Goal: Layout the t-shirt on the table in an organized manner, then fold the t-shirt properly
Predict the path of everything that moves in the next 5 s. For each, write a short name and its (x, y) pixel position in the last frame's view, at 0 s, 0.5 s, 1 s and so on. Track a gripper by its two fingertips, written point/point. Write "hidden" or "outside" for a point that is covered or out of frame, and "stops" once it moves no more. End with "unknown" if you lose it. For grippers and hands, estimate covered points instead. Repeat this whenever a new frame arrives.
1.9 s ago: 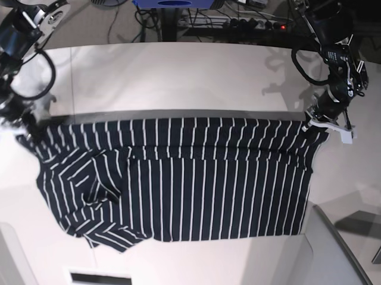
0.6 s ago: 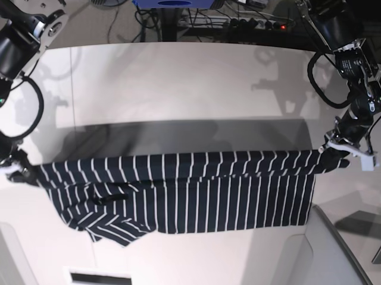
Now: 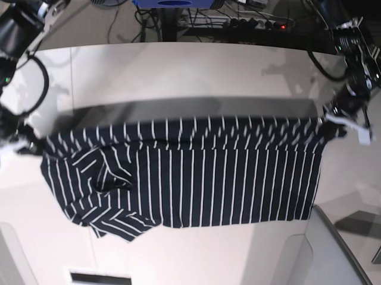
navy striped t-shirt: (180, 172) (182, 166) (181, 158) (181, 143) (181, 129) (181, 124) stops
robot's left gripper: (324, 133)/(324, 134) (322, 125)/(322, 126) (321, 112)/(321, 112) (322, 92)/(321, 92) (320, 75)/(320, 75) (321, 76)/(320, 76) (320, 76)/(320, 76) (327, 67)/(316, 72) (345, 51)/(326, 63) outside (344, 120)/(344, 120)
robot's right gripper: (41, 157)/(40, 156) (41, 150)/(40, 149) (41, 126)/(40, 126) (44, 98)/(44, 98) (51, 80)/(51, 79) (52, 75)/(52, 74) (52, 75)/(52, 74) (57, 80)/(45, 70) (34, 78)/(22, 63) (17, 146)/(1, 135) (43, 167)/(22, 159)

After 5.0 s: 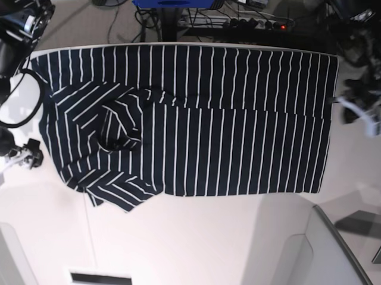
robot's left gripper: (344, 120)/(344, 120) (293, 112)/(293, 112) (288, 110)/(288, 110) (287, 103)/(287, 103) (285, 103)/(285, 103) (285, 102)/(285, 102) (287, 103)/(287, 103) (287, 103)/(287, 103) (287, 102)/(287, 102) (287, 102)/(287, 102) (299, 105)/(299, 105)
robot's right gripper: (43, 167)/(22, 159) (46, 174)/(27, 163) (70, 172)/(49, 167) (60, 168)/(56, 167) (56, 174)/(56, 174) (64, 161)/(64, 161) (92, 111)/(85, 112) (81, 165)/(57, 162) (90, 161)/(72, 158) (80, 158)/(79, 158) (76, 164)/(76, 164)

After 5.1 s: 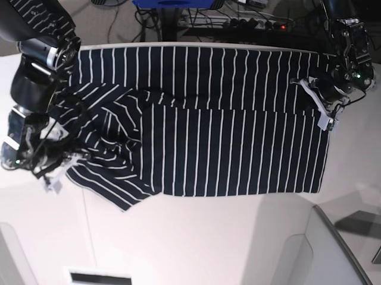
robot's left gripper: (299, 105)/(299, 105) (298, 104)/(298, 104) (298, 105)/(298, 105) (298, 103)/(298, 103) (299, 103)/(299, 103) (350, 130)/(334, 130) (335, 145)/(316, 150) (351, 140)/(332, 145) (324, 144)/(309, 148) (318, 149)/(317, 149) (321, 126)/(320, 125)
robot's right gripper: (80, 158)/(80, 158) (89, 159)/(71, 155) (84, 163)/(67, 156) (92, 164)/(77, 156) (85, 160)/(84, 160) (80, 171)/(79, 170) (79, 164)/(78, 164) stops

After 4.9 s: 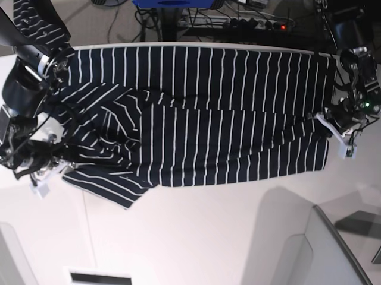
navy striped t-shirt: (183, 116) (181, 113) (180, 110) (180, 110) (179, 110) (179, 110) (179, 111) (182, 115) (186, 124) (187, 129) (181, 129)
robot's left gripper: (322, 132)/(321, 132) (320, 106)/(319, 106) (357, 124)/(330, 123) (347, 137)/(325, 142) (330, 144)/(313, 150) (322, 148)/(309, 153) (313, 150)/(312, 150) (326, 181)/(325, 182) (331, 197)/(330, 198) (333, 207)/(332, 207) (331, 200)/(330, 200)
robot's right gripper: (77, 164)/(77, 164) (77, 164)/(76, 164) (77, 164)/(77, 164) (77, 164)/(76, 163) (72, 164)/(71, 163) (73, 163)/(72, 163) (73, 163)/(73, 163) (81, 186)/(80, 185) (76, 203)/(75, 203) (77, 207)/(76, 207) (76, 195)/(75, 195)

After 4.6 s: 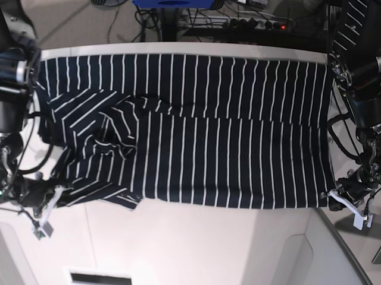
navy striped t-shirt: (185, 131) (180, 129) (176, 127) (175, 122) (175, 117) (173, 110) (172, 108) stops
robot's left gripper: (333, 206)/(332, 206) (331, 195)/(330, 195) (330, 181)/(329, 181) (329, 177)/(327, 177) (332, 145)/(331, 145) (326, 133)/(325, 133) (324, 133)/(323, 133) (321, 127)/(320, 127) (326, 136)/(325, 136) stops
robot's right gripper: (71, 205)/(70, 205) (81, 196)/(81, 197) (85, 188)/(84, 188) (80, 183)/(79, 183) (70, 159)/(69, 159) (72, 141)/(72, 141) (74, 119)/(74, 119) (78, 113)/(77, 113) (76, 118)/(76, 118) (76, 112)/(75, 113) (72, 129)/(51, 140)

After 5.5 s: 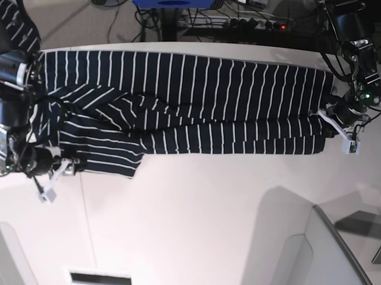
navy striped t-shirt: (172, 107) (172, 107) (173, 106) (174, 105) (175, 105) (178, 103) stops
robot's left gripper: (325, 134)/(324, 134) (325, 134)/(324, 134) (325, 134)/(324, 134) (325, 134)/(323, 133) (324, 132)/(323, 132) (325, 131)/(324, 131) (321, 127)/(320, 127) (321, 127)/(320, 127) (322, 132)/(321, 132) (345, 141)/(317, 137) (353, 123)/(332, 129)
robot's right gripper: (86, 169)/(68, 169) (80, 165)/(62, 165) (82, 165)/(66, 163) (78, 166)/(78, 166) (90, 143)/(89, 143) (100, 107)/(99, 107) (109, 91)/(108, 91) (97, 88)/(74, 93) (87, 90)/(65, 94) (88, 93)/(65, 97) (93, 87)/(71, 90)

